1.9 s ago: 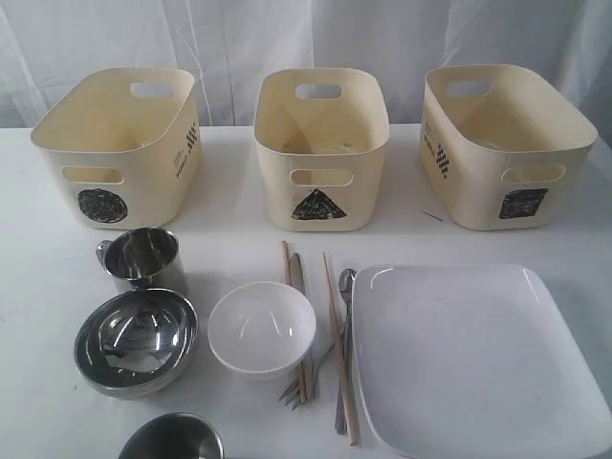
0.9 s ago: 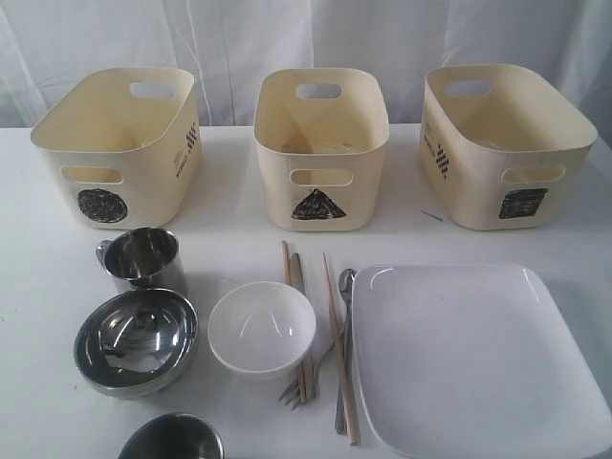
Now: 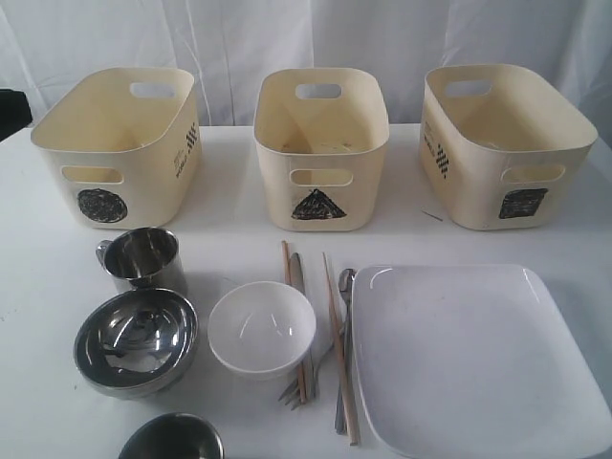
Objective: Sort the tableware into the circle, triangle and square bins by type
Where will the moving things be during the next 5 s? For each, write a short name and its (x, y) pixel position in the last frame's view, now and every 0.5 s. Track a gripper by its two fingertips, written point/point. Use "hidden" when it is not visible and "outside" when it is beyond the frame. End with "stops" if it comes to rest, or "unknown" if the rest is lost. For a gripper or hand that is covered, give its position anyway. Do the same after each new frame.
robot's left gripper: outside/(35, 106) (13, 114)/(51, 108) outside/(35, 99) outside outside/(26, 251) outside/(22, 253) (38, 238)/(89, 241) (88, 243)/(142, 232) (99, 253)/(151, 242) (106, 264)/(157, 253) (112, 276)/(160, 265)

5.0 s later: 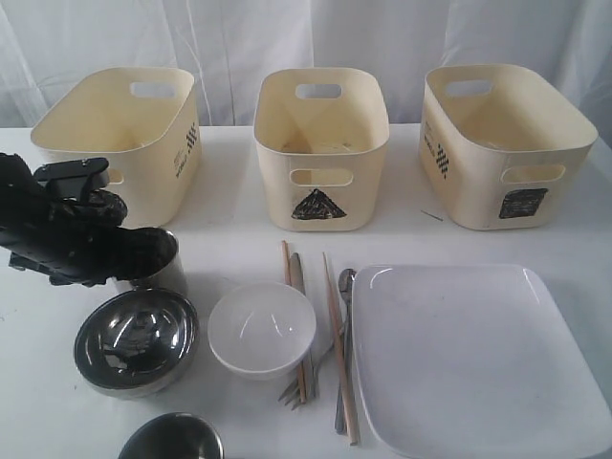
steel mug with handle: (143, 263) (145, 254) (147, 246) (124, 194) (98, 117) (87, 85) (94, 95) (105, 107) (109, 112) (110, 130) (112, 147)
robot's left gripper: (112, 276)/(160, 265) (130, 264)/(145, 262) (128, 232)/(141, 230) (100, 178)/(115, 176) (66, 88)/(82, 88) (43, 44)/(58, 45) (81, 82)/(94, 83) (91, 89)/(103, 90) (80, 90)/(114, 91) (24, 56)/(69, 54) (55, 190)/(105, 191)

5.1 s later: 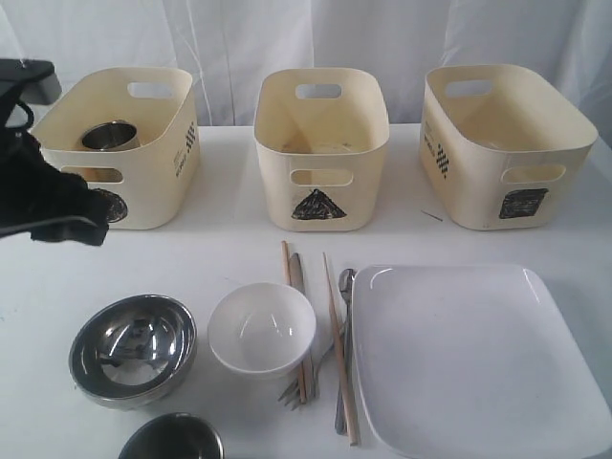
steel bowl: (133, 351) (133, 351) (133, 351) (133, 351) (133, 351) (135, 350) (136, 350) (98, 205) (88, 64) (101, 82) (114, 100)
robot's left gripper: (63, 222)/(113, 224) (60, 271)/(109, 275) (54, 297)/(116, 309) (68, 311)/(130, 319) (71, 329)/(132, 336) (73, 333)/(133, 339) (100, 339)/(117, 340) (61, 165)/(75, 168) (51, 46)/(64, 47) (80, 91)/(92, 91) (86, 93)/(97, 93)

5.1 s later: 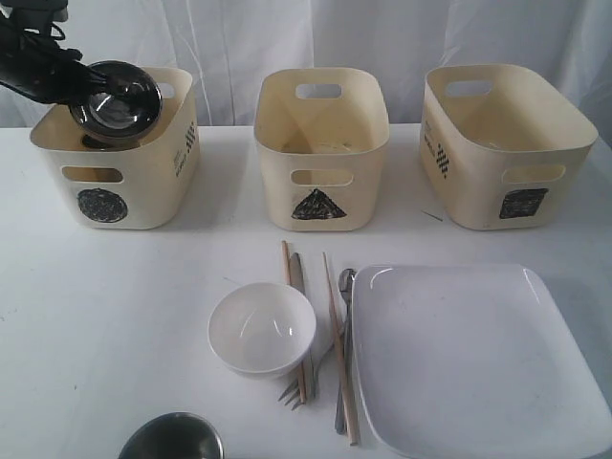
steel bowl: (116, 102) (116, 118) (116, 140) (117, 163) stops
robot's left gripper: (86, 93)/(97, 93) (71, 96)/(112, 92) (61, 64)/(103, 59) (103, 142)/(142, 142) (89, 256)/(133, 263) (100, 330)/(143, 344) (115, 375)/(157, 395) (107, 383)/(147, 408) (129, 409)/(170, 438) (133, 410)/(175, 444) (134, 414)/(180, 449)

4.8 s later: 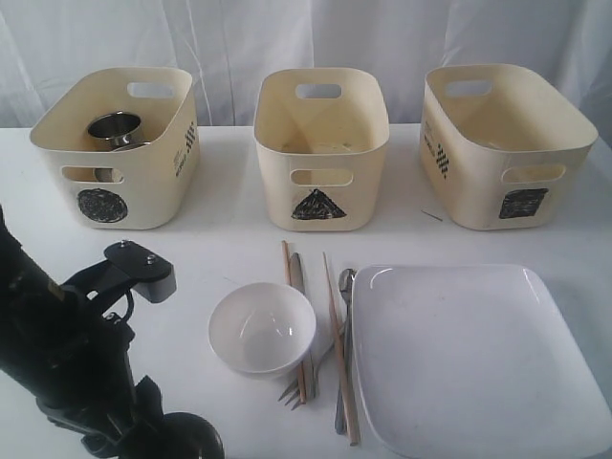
steel mug with wire handle: (174, 449) (174, 449) (170, 443) (149, 376) (72, 101) (89, 82) (106, 85) (122, 122) (129, 137) stops
robot's left gripper: (134, 408)/(180, 444) (136, 423)/(181, 457) (149, 436)/(168, 450) (143, 393)/(148, 398) (30, 40)/(40, 45) (49, 32)/(57, 33) (92, 85)/(99, 86) (72, 87)/(111, 88) (91, 163)/(134, 168) (132, 236)/(186, 238) (172, 259)/(226, 246)

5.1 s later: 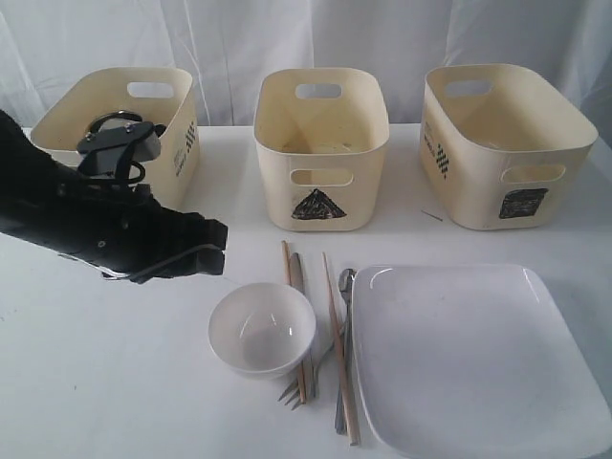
white ceramic bowl: (262, 330) (262, 330) (262, 330) (262, 330) (225, 276) (179, 209) (151, 151) (128, 96) (119, 81) (119, 100) (119, 104)
robot's left gripper: (181, 268)/(234, 256) (195, 298)/(247, 291) (199, 316)/(251, 313) (200, 327)/(250, 325) (223, 320)/(234, 320) (172, 207)/(182, 207) (62, 46)/(74, 46) (81, 57)/(91, 56) (99, 79)/(108, 78) (74, 48)/(104, 45) (18, 46)/(54, 42)

